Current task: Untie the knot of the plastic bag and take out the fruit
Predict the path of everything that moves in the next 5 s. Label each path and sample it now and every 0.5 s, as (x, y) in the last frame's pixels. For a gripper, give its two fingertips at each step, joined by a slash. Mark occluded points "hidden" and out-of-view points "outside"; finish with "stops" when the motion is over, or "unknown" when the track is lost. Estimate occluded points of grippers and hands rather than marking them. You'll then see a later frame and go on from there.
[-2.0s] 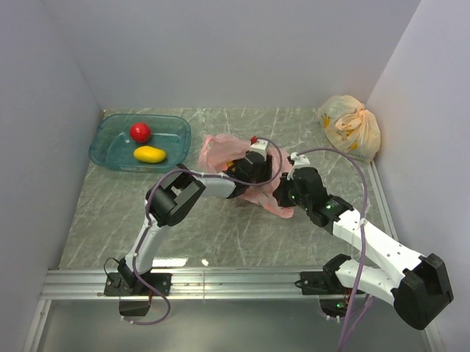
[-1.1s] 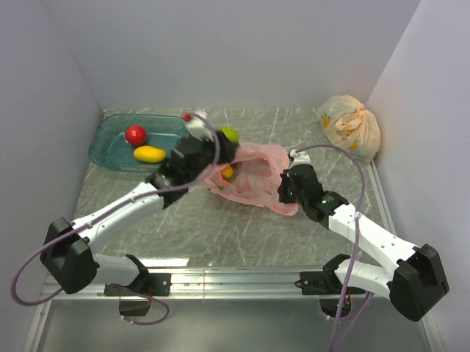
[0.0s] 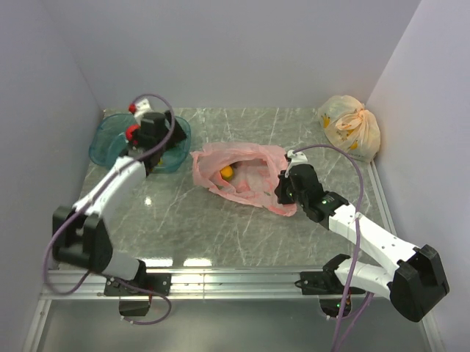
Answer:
pink plastic bag: (245, 176) (245, 176) (245, 175) (245, 175) (244, 173) (244, 173) (242, 175) (235, 189) (230, 198) (229, 196) (225, 190)
robot's left gripper: (160, 144)/(181, 132) (210, 178)/(233, 175) (228, 171)/(249, 167) (212, 169)/(233, 163) (206, 166)/(227, 160) (207, 165)/(224, 161) (206, 175)/(215, 172) (199, 197)/(212, 193) (198, 187)/(220, 182) (199, 179)/(222, 175) (207, 178)/(230, 177)
robot's right gripper: (276, 191)/(276, 191) (276, 189)/(276, 189) (277, 192)/(277, 192) (277, 193)/(277, 193) (277, 193)/(277, 193) (275, 196)/(275, 196) (279, 197)/(279, 197) (272, 188)/(288, 184) (244, 180)/(260, 170) (243, 182)/(243, 182) (241, 163)/(241, 163)

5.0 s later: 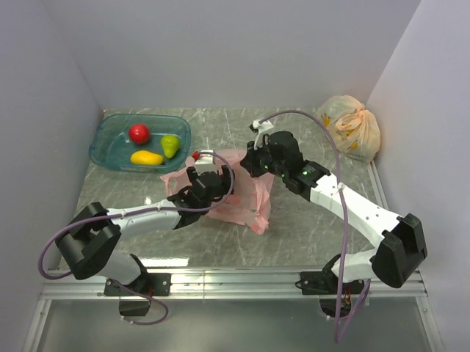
pink plastic bag: (225, 190) (221, 188) (225, 188) (228, 189) (231, 191) (232, 192) (233, 192) (233, 191) (235, 190) (240, 188) (247, 187)
dark purple round fruit: hidden hidden hidden hidden (199, 132) (155, 137) (133, 148) (127, 150) stops
red apple: (139, 133) (139, 133) (139, 133) (139, 133) (139, 133) (139, 133) (135, 133) (128, 132) stops
robot's left gripper: (207, 178)/(230, 177) (217, 177)/(240, 175) (225, 174)/(245, 172) (214, 186)/(234, 184) (195, 143)/(215, 138) (127, 139)/(142, 124) (124, 140)/(143, 123) (209, 179)/(233, 179) (219, 188)/(243, 189) (220, 171)/(243, 171) (238, 174)/(242, 174)
robot's right gripper: (241, 163)/(241, 163) (237, 165)/(237, 165) (240, 170)/(240, 170) (253, 167)/(253, 167) (260, 176)/(260, 176) (262, 177)/(262, 177) (262, 177)/(262, 177) (263, 173)/(263, 173) (263, 174)/(263, 174) (259, 179)/(259, 179) (260, 183)/(260, 183)

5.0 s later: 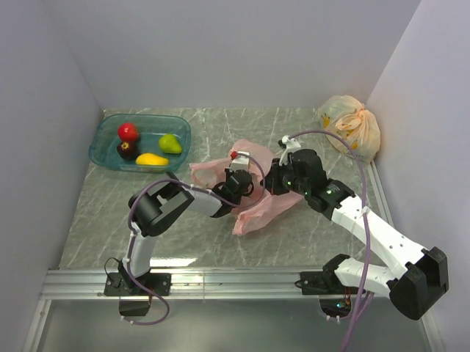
pink plastic bag: (248, 187) (248, 189) (238, 191) (237, 192) (238, 190) (242, 189) (230, 190) (231, 192) (236, 180) (238, 181) (239, 179)
orange-green mango: hidden hidden (240, 188) (254, 186) (255, 187) (256, 187) (252, 189) (254, 191) (258, 187) (257, 185) (256, 181)
robot's left gripper: (239, 174)/(241, 175) (230, 175)/(230, 175) (233, 189)/(233, 189) (221, 203)/(238, 206) (219, 192)/(243, 199) (215, 208)/(239, 216) (221, 208)/(242, 220) (242, 184)/(261, 201) (249, 178)/(266, 194) (252, 187)/(267, 201) (243, 197)/(259, 210)
robot's right gripper: (260, 182)/(260, 182) (271, 175)/(271, 175) (269, 178)/(269, 178) (269, 177)/(269, 177) (267, 167)/(267, 167) (263, 157)/(263, 157) (263, 169)/(263, 169) (261, 176)/(261, 176) (261, 180)/(261, 180) (270, 177)/(286, 176) (277, 173)/(286, 173)

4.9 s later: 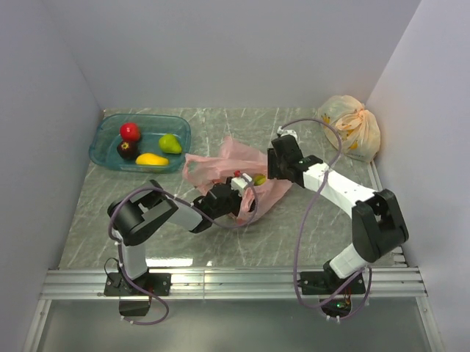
pink plastic bag: (238, 179) (246, 179) (227, 198) (223, 200) (223, 201) (232, 201) (240, 198) (244, 184) (250, 186) (232, 205) (226, 211)
orange-green mango: (256, 180) (253, 183) (239, 195) (240, 197) (240, 195) (240, 190) (238, 171) (171, 126) (152, 137) (156, 140) (156, 140)
robot's left gripper: (245, 196)/(260, 209) (240, 196)/(256, 210) (233, 189)/(251, 203) (234, 189)/(253, 202) (236, 194)/(248, 203) (234, 195)/(246, 205) (253, 165)/(262, 179) (170, 132)/(186, 126) (136, 137)/(156, 126) (96, 124)/(122, 107) (67, 168)/(95, 149)
robot's right gripper: (272, 172)/(286, 172) (281, 180)/(281, 180) (255, 194)/(255, 194) (254, 194)/(254, 194) (253, 195)/(253, 195) (262, 186)/(262, 186) (270, 182)/(270, 182) (281, 177)/(281, 177) (289, 176)/(289, 176) (269, 207)/(270, 207) (249, 215)/(268, 207)

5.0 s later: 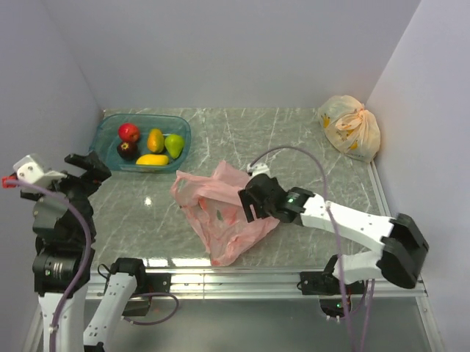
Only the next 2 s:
robot's left gripper: (65, 171)/(93, 150) (47, 203)/(77, 182) (38, 221)/(67, 200) (40, 213)/(68, 193) (49, 208)/(77, 189)
robot's right gripper: (248, 212)/(268, 204) (281, 173)/(308, 172) (316, 180)/(341, 186) (323, 179)/(347, 187) (325, 179)/(348, 187)

